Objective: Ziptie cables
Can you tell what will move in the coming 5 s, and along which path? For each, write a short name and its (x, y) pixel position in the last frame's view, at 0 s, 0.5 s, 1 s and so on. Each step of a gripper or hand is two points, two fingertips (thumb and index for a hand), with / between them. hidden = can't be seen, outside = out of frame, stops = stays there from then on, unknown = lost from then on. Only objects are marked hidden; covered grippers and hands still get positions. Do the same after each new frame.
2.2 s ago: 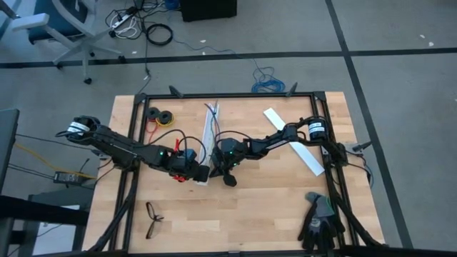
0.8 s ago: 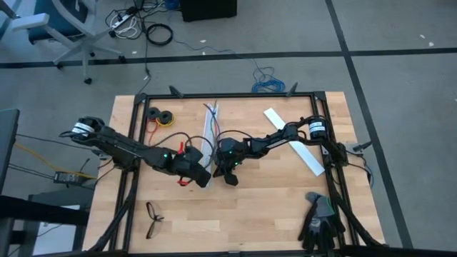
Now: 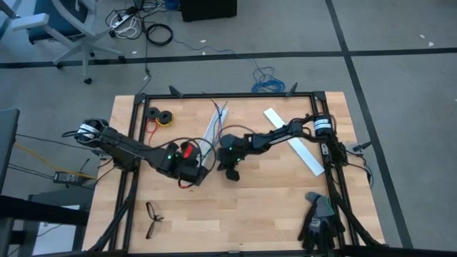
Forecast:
bundle of colored cables: (212, 141) (211, 141) (211, 141) (211, 141) (211, 141) (210, 141) (206, 142) stops
black zip tie: (212, 103) (214, 104) (214, 104) (212, 107) (209, 107) (207, 109) (206, 109) hidden (198, 107) (191, 109) (189, 110)
black zip tie: (201, 153) (201, 148) (199, 148) (195, 146) (194, 144) (194, 146) (192, 146) (188, 146) (186, 145) (183, 148) (186, 151)
robot's left gripper: (194, 157)/(196, 158) (196, 149)/(198, 150) (203, 110)/(205, 111) (200, 114)/(201, 114) (200, 113)/(201, 113) (205, 124)/(205, 124) (205, 123)/(205, 123) (206, 122)/(206, 122) (201, 110)/(201, 110) (191, 117)/(191, 117) (194, 129)/(194, 129)
robot's right gripper: (217, 169)/(217, 169) (237, 150)/(237, 150) (241, 153)/(241, 153) (230, 141)/(230, 141) (222, 135)/(222, 135) (222, 133)/(222, 133) (213, 134)/(213, 134) (217, 127)/(217, 127) (220, 123)/(220, 123) (228, 119)/(228, 119) (235, 120)/(235, 120)

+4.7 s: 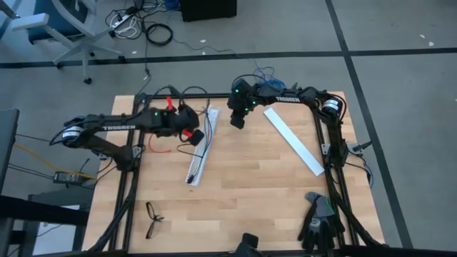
white slotted cable duct: (204, 146) (204, 146) (204, 146) (204, 146) (204, 146) (203, 146) (203, 149) (203, 152) stops
black zip tie: (189, 110) (188, 110) (187, 111) (187, 110) (187, 110) (185, 109) (197, 109) (211, 110) (217, 120) stops
black zip tie: (183, 150) (189, 152) (202, 159) (191, 155) (184, 153) (182, 152) (178, 151) (175, 151) (180, 152) stops
human hand: outside outside (254, 251)/(258, 244) (246, 246)/(251, 241) (236, 252)/(241, 247) (234, 255)/(241, 253) outside outside outside outside outside
robot's left gripper: (192, 123)/(192, 123) (200, 130)/(201, 131) (213, 136)/(217, 141) (210, 125)/(214, 130) (202, 123)/(207, 128) (203, 127)/(208, 132) (200, 129)/(205, 134) (200, 129)/(205, 134) (203, 131)/(207, 137) (214, 137)/(218, 143) (216, 146)/(218, 152)
robot's right gripper: (230, 117)/(230, 117) (235, 120)/(235, 120) (229, 120)/(229, 118) (226, 116)/(225, 111) (221, 121)/(219, 116) (216, 128)/(213, 124) (226, 141)/(225, 140) (223, 151)/(223, 149) (234, 151)/(233, 146) (252, 135)/(251, 131) (247, 139)/(246, 135)

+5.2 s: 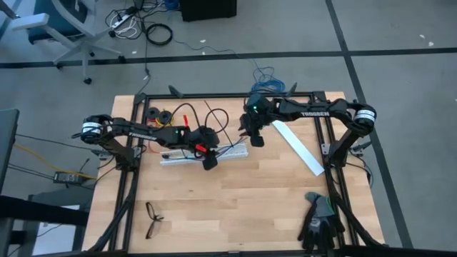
white slotted cable duct: (204, 154) (204, 154) (203, 155) (202, 156) (203, 157) (204, 159) (205, 164) (205, 169) (204, 170) (204, 168) (204, 166)
bundle of colored cables: (206, 152) (206, 152) (204, 153) (204, 153) (205, 154) (206, 156) (207, 161) stops
black zip tie: (218, 123) (218, 122) (218, 121) (223, 123) (229, 128) (234, 133) (233, 139) (231, 145) (231, 145) (232, 144) (235, 142)
robot's left gripper: (217, 147)/(219, 154) (217, 148)/(219, 154) (217, 148)/(219, 154) (217, 148)/(219, 154) (217, 148)/(219, 154) (217, 145)/(219, 152) (223, 149)/(225, 155) (214, 156)/(215, 163) (199, 157)/(199, 164) (194, 159)/(194, 164) (194, 156)/(194, 157)
robot's right gripper: (240, 136)/(239, 131) (238, 146)/(237, 142) (235, 146)/(234, 143) (234, 142)/(234, 141) (236, 144)/(236, 143) (240, 160)/(240, 160) (241, 167)/(241, 166) (238, 173)/(238, 172) stops

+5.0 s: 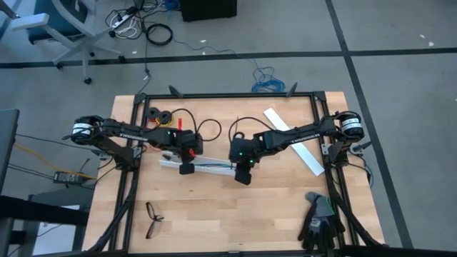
white slotted cable duct: (204, 166) (204, 162) (205, 161) (206, 161) (206, 162) (207, 163) (208, 163) (209, 163) (211, 163) (210, 157) (210, 156)
bundle of colored cables: (207, 164) (209, 162) (209, 161) (209, 160) (211, 162) (212, 163) (213, 163) (214, 161) (216, 160) stops
black zip tie: (235, 142) (241, 140) (240, 137) (238, 134) (239, 139) (241, 140) (243, 141) (246, 141) (249, 141) (249, 131) (248, 131)
robot's right gripper: (236, 171)/(236, 170) (243, 168)/(244, 167) (247, 167)/(248, 162) (254, 159)/(256, 154) (251, 163)/(253, 159) (253, 170)/(254, 165) (254, 166)/(254, 166) (256, 163)/(257, 162) (256, 172)/(256, 171) (258, 170)/(259, 166) (256, 166)/(257, 161)

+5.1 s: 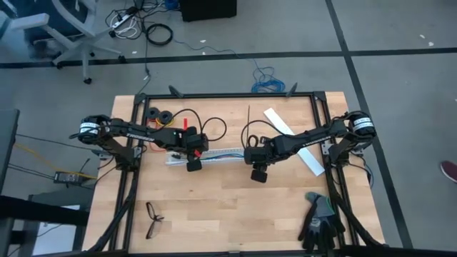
bundle of colored cables: (216, 156) (216, 156) (218, 156) (220, 158) (222, 158) (224, 158) (224, 160) stops
black zip tie: hidden hidden hidden (180, 163) (181, 164) (182, 163) (186, 159) (190, 154) (194, 151) stops
robot's left gripper: (200, 151)/(200, 152) (199, 152)/(200, 152) (199, 152)/(200, 152) (199, 152)/(200, 153) (200, 152)/(200, 153) (204, 152)/(204, 154) (209, 144)/(210, 153) (202, 120)/(204, 128) (171, 114)/(176, 122) (173, 126)/(176, 131) (177, 137)/(177, 137)
robot's right gripper: (254, 164)/(255, 159) (255, 164)/(256, 161) (258, 160)/(258, 160) (263, 162)/(263, 162) (262, 164)/(263, 158) (269, 155)/(271, 148) (272, 154)/(274, 148) (281, 166)/(283, 162) (274, 183)/(276, 179) (258, 192)/(259, 190) (241, 187)/(241, 186)

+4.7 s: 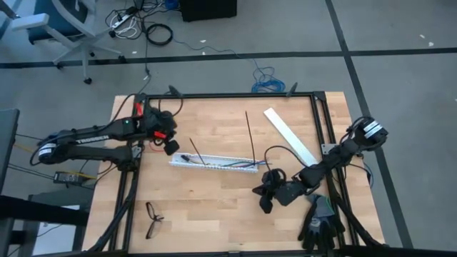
white slotted cable duct: (214, 162) (214, 162) (215, 162) (216, 162) (220, 165) (232, 172) (237, 173) (237, 173) (237, 173) (237, 167) (236, 163)
black zip tie: (251, 138) (251, 138) (247, 132) (238, 124) (220, 120) (205, 129) (205, 136) hidden (231, 118) (197, 141) hidden
black zip tie: (197, 151) (197, 151) (198, 153) (200, 157) (208, 165) (222, 175) (228, 178) (228, 177) (221, 177) (229, 173) (239, 167)
robot's left gripper: (176, 133)/(176, 133) (179, 141)/(179, 141) (177, 152)/(177, 152) (181, 166)/(181, 166) (202, 179)/(202, 179) (227, 179)/(227, 179) (220, 162)/(220, 162) (228, 143)/(228, 143) (236, 143)/(236, 143) (218, 147)/(218, 147) (211, 147)/(211, 147)
robot's right gripper: (253, 191)/(253, 191) (238, 185)/(238, 185) (247, 176)/(247, 176) (250, 155)/(250, 155) (239, 145)/(239, 145) (238, 147)/(238, 147) (266, 160)/(266, 160) (245, 184)/(245, 184) (225, 190)/(225, 190) (236, 192)/(236, 192) (245, 179)/(245, 179)

